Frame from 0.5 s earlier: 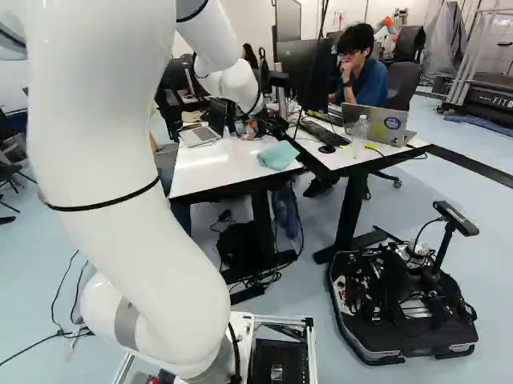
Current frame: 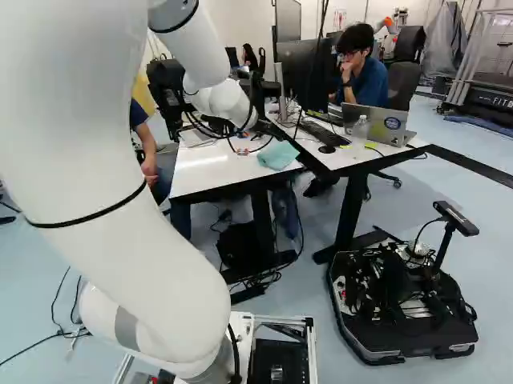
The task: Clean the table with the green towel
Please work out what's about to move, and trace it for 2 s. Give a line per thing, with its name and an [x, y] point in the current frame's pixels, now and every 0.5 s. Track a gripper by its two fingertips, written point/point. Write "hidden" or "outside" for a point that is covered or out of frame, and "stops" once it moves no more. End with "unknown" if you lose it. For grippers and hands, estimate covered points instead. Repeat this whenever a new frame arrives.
robot's right gripper: [252, 135]/[282, 141] [244, 147]/[275, 150] [235, 159]/[268, 161] [228, 168]/[262, 169] [223, 174]/[258, 174]

